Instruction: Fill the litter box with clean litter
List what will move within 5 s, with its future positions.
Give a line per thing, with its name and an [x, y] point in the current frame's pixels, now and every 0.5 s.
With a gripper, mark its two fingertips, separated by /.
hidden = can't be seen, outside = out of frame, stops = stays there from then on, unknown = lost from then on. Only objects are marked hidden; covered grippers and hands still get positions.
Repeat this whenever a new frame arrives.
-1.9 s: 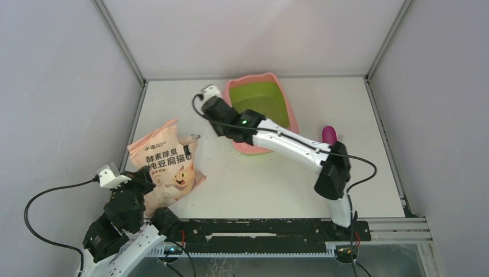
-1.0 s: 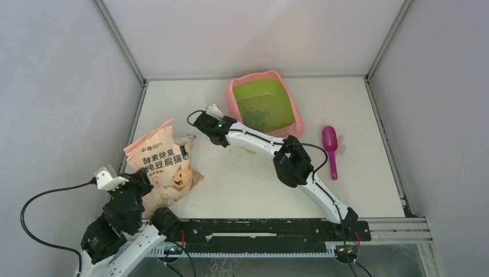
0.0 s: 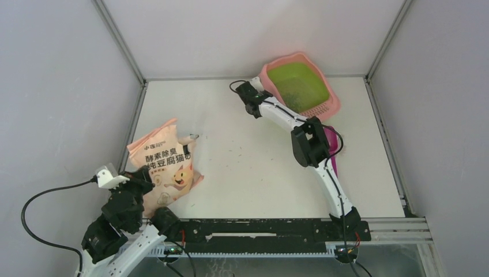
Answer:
peach cat litter bag: [164, 166] [171, 163] [198, 160] [225, 156] [228, 153] [230, 150] [230, 150] [231, 149] [241, 161] [237, 158] [234, 160]
robot's left gripper: [144, 165]/[144, 165] [153, 162]/[153, 162] [174, 154]/[174, 154] [206, 144]/[206, 144] [211, 137]/[211, 137] [210, 138]/[210, 138] [210, 137]/[210, 137] [210, 137]/[210, 137] [205, 144]/[205, 144] [197, 144]/[197, 144] [201, 151]/[201, 151]
robot's right gripper: [270, 111]/[271, 110] [269, 116]/[275, 114] [261, 97]/[272, 95] [277, 149]/[282, 146] [267, 165]/[270, 157] [262, 160]/[265, 150] [263, 159]/[265, 148] [264, 151]/[264, 151] [259, 149]/[259, 149] [258, 144]/[258, 144] [266, 147]/[266, 147]

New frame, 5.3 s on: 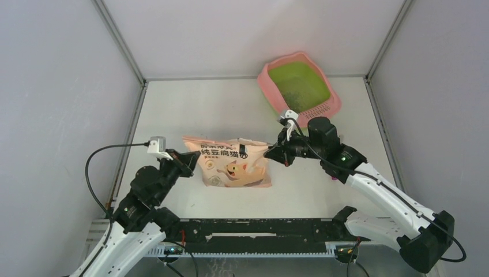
peach cat litter bag: [233, 161] [225, 163] [218, 164] [216, 162] [220, 162] [239, 160] [244, 158] [253, 159] [254, 153] [248, 148] [244, 148]
robot's left gripper: [198, 151]/[198, 151] [194, 156]/[194, 156] [191, 157]/[191, 157] [192, 157]/[192, 157] [187, 155]/[187, 155] [203, 150]/[214, 153] [206, 148]/[216, 155] [197, 150]/[211, 154] [203, 149]/[215, 157] [212, 149]/[222, 160] [224, 153]/[227, 157]
robot's right gripper: [265, 153]/[265, 153] [259, 171]/[261, 168] [247, 162]/[248, 155] [237, 166]/[238, 157] [245, 157]/[245, 157] [261, 154]/[261, 154] [263, 150]/[263, 150] [266, 145]/[266, 145] [265, 134]/[265, 134] [257, 128]/[257, 128] [253, 124]/[253, 124]

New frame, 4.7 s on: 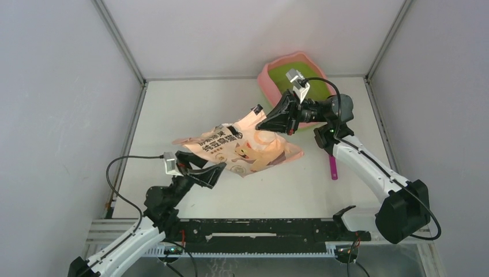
peach cat litter bag: [245, 146] [246, 149] [246, 156] [242, 163] [239, 166] [240, 168] [241, 170] [241, 170] [242, 172] [242, 164] [239, 156]
robot's left gripper: [216, 150]/[225, 161] [233, 157]/[233, 157] [222, 159]/[223, 159] [224, 163]/[224, 163] [224, 163]/[225, 163] [223, 164]/[223, 164] [220, 161]/[225, 165] [218, 158]/[225, 164] [218, 156]/[225, 161] [221, 152]/[221, 152] [212, 135]/[213, 135]
robot's right gripper: [255, 126]/[255, 126] [253, 124]/[253, 124] [265, 139]/[265, 139] [267, 151]/[267, 151] [265, 155]/[265, 153] [266, 162]/[266, 157] [264, 159]/[264, 159] [265, 158]/[265, 158] [265, 159]/[265, 159] [264, 153]/[264, 153] [265, 137]/[265, 137]

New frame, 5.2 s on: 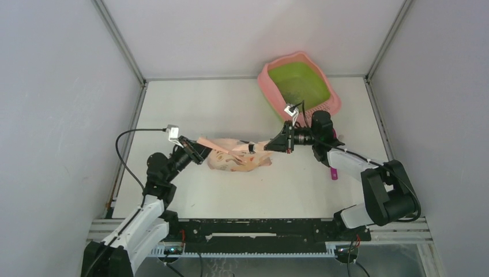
peach cat litter bag: [238, 155] [239, 159] [240, 160] [242, 173] [241, 171] [242, 160] [243, 155] [245, 161] [249, 162] stops
robot's left gripper: [214, 140]/[215, 140] [215, 146]/[218, 147] [223, 150]/[223, 150] [220, 161]/[220, 161] [219, 162]/[219, 162] [222, 147]/[224, 148] [215, 153]/[215, 153] [215, 159]/[218, 160] [216, 163]/[220, 165] [221, 160]/[224, 161] [221, 157]/[221, 157]
robot's right gripper: [264, 147]/[264, 147] [266, 152]/[266, 152] [267, 152]/[267, 152] [270, 148]/[270, 148] [268, 147]/[268, 147] [264, 134]/[264, 134] [268, 139]/[268, 139] [274, 152]/[274, 152] stops

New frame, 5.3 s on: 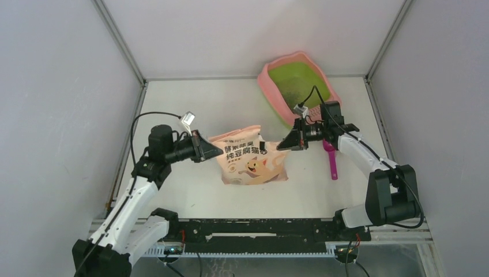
peach cat litter bag: [251, 158] [248, 143] [244, 141] [243, 156] [244, 166] [247, 175] [249, 176] [250, 177] stops
robot's left gripper: [222, 151]/[222, 151] [222, 137]/[222, 137] [220, 143]/[220, 143] [219, 160]/[219, 160] [220, 173]/[220, 173] [222, 188]/[222, 188] [225, 194]/[225, 194] [224, 197]/[224, 197] [223, 198]/[223, 198] [223, 203]/[223, 203] [223, 202]/[223, 202]
robot's right gripper: [278, 147]/[278, 147] [274, 132]/[274, 132] [274, 147]/[274, 147] [277, 160]/[277, 160] [277, 174]/[277, 174] [277, 186]/[277, 186] [280, 173]/[283, 174] [267, 165]/[269, 165] [272, 182]/[273, 183] [252, 168]/[254, 167] [245, 202]/[248, 202]

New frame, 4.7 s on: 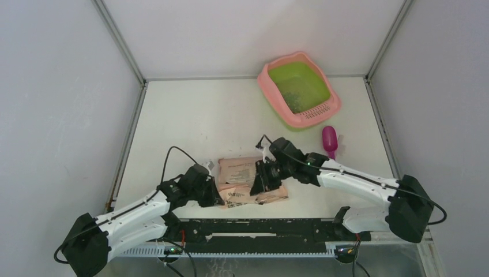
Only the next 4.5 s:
robot's right gripper: [251, 193]/[253, 192] [241, 205]/[251, 199] [252, 205]/[262, 194] [249, 206]/[258, 195] [251, 199]/[251, 199] [252, 200]/[252, 200] [256, 206]/[257, 206] [260, 188]/[263, 184] [269, 208]/[274, 203] [268, 206]/[278, 198]

